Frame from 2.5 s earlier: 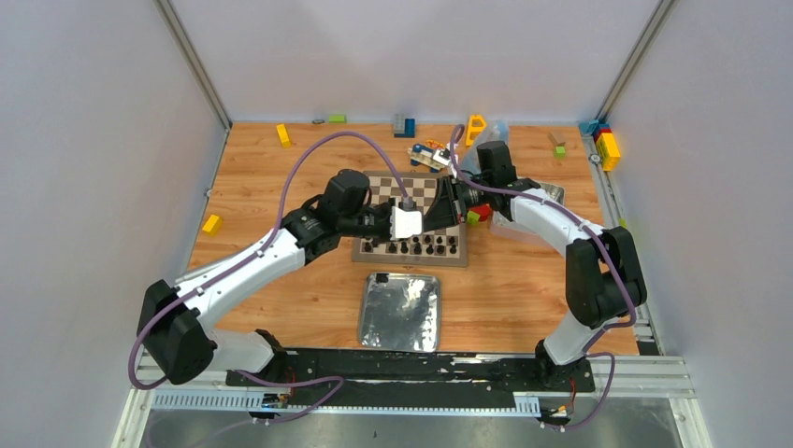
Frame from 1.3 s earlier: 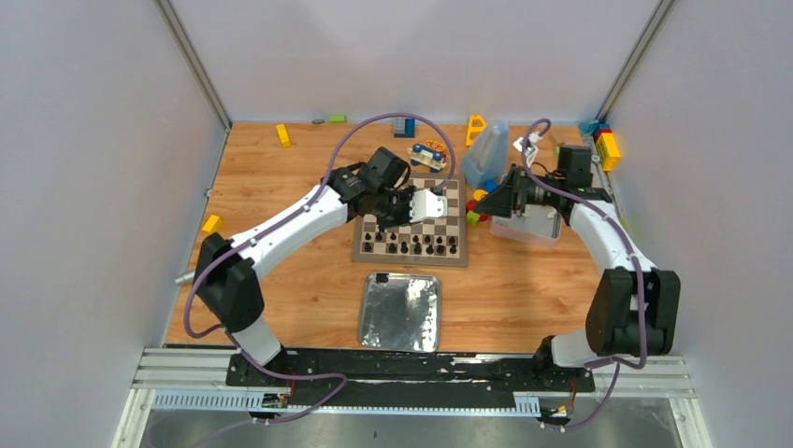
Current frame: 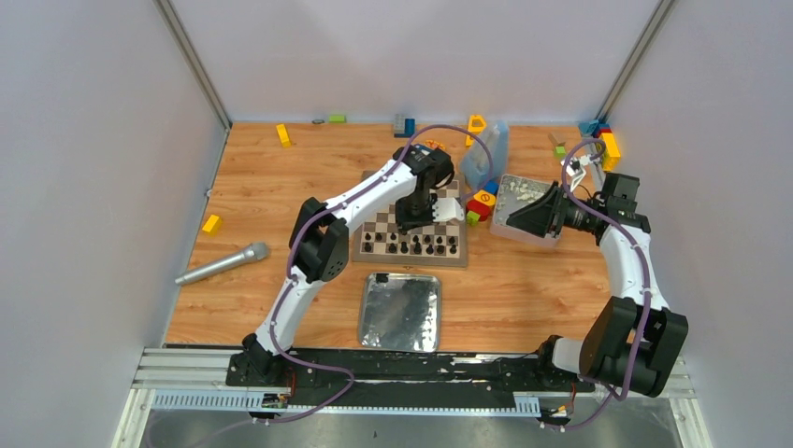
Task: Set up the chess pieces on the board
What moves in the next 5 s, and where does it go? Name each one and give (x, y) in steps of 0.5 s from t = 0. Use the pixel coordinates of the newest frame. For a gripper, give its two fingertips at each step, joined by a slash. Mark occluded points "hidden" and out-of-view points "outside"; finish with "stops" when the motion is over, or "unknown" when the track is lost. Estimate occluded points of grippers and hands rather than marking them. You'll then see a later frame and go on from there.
robot's left gripper: (403, 232)/(403, 233) (403, 236)/(403, 236) (403, 236)/(403, 237) (404, 232)/(404, 239) (405, 235)/(405, 238) (406, 236)/(406, 239) (409, 228)/(410, 238) (391, 221)/(392, 232) (376, 275)/(374, 285) (386, 267)/(384, 277) (383, 270)/(381, 280)

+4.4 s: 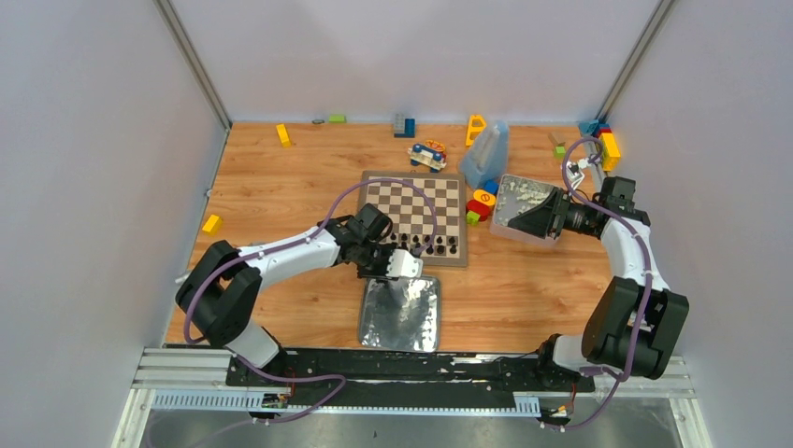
robot's left gripper: (386, 268)/(384, 278) (384, 269)/(381, 279) (380, 274)/(378, 282) (379, 276)/(377, 284) (380, 276)/(378, 286) (383, 275)/(381, 284) (381, 277)/(380, 281) (382, 274)/(381, 278) (402, 238)/(402, 244) (398, 225)/(399, 230) (398, 223)/(399, 228)
robot's right gripper: (509, 222)/(511, 219) (509, 222)/(510, 220) (509, 222)/(510, 220) (509, 222)/(510, 220) (508, 223)/(510, 221) (508, 223)/(510, 221) (509, 222)/(510, 220) (498, 225)/(500, 222) (440, 229)/(440, 223) (411, 222)/(412, 221) (401, 222)/(402, 222)

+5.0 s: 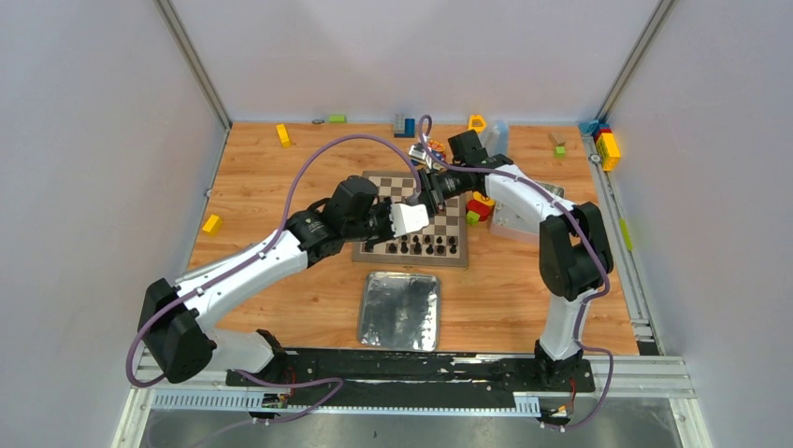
black chess pawn: hidden hidden (398, 212) hidden hidden hidden hidden hidden hidden hidden (379, 236)
robot's left gripper: (398, 223)/(399, 228) (397, 220)/(400, 230) (337, 202)/(355, 230) (275, 210)/(302, 224) (267, 212)/(295, 224) stops
robot's right gripper: (401, 222)/(402, 222) (401, 222)/(401, 222) (401, 212)/(402, 211) (367, 233)/(367, 231) (379, 240)/(380, 238) (381, 242)/(382, 241) (383, 247)/(383, 245) (383, 248)/(383, 246) (382, 249)/(383, 245) (383, 253)/(385, 246) (379, 248)/(386, 228)

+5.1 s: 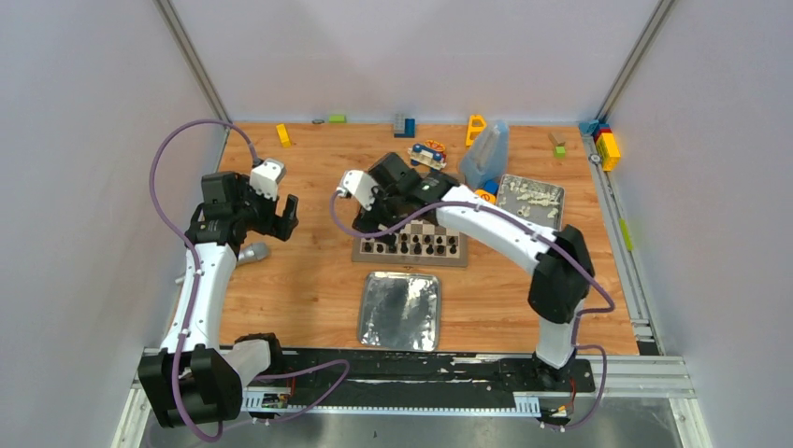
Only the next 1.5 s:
robot's left gripper: (265, 208)/(296, 221) (265, 195)/(296, 208) (247, 179)/(285, 190) (250, 184)/(288, 195)
robot's right gripper: (380, 237)/(391, 209) (481, 191)/(514, 170) (510, 215)/(549, 205) (513, 214)/(552, 204)

